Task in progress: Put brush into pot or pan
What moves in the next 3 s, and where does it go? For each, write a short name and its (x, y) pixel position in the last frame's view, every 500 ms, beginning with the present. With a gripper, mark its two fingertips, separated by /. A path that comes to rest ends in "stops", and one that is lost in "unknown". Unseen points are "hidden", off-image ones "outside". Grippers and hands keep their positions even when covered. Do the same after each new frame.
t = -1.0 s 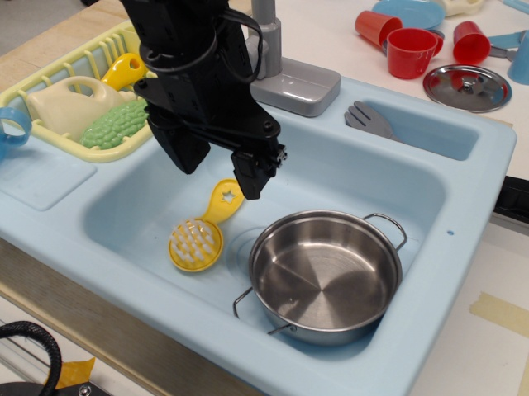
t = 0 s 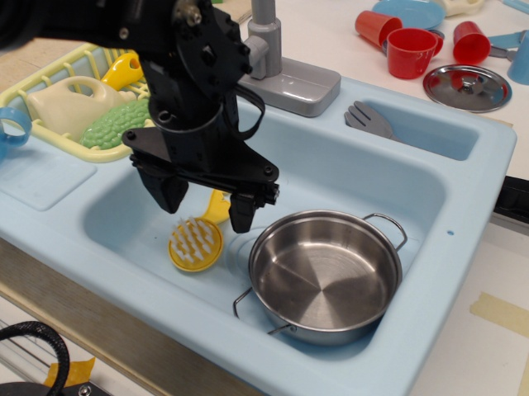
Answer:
yellow dish brush: (205, 229) (215, 229) (211, 231) (208, 214) (231, 190) (288, 245) (339, 276)
black gripper: (171, 211)/(241, 231) (183, 225)/(245, 245) (197, 229)/(238, 247) (203, 210)/(234, 223) (231, 186)/(260, 200) (284, 236)/(319, 250) (321, 252)/(374, 270)

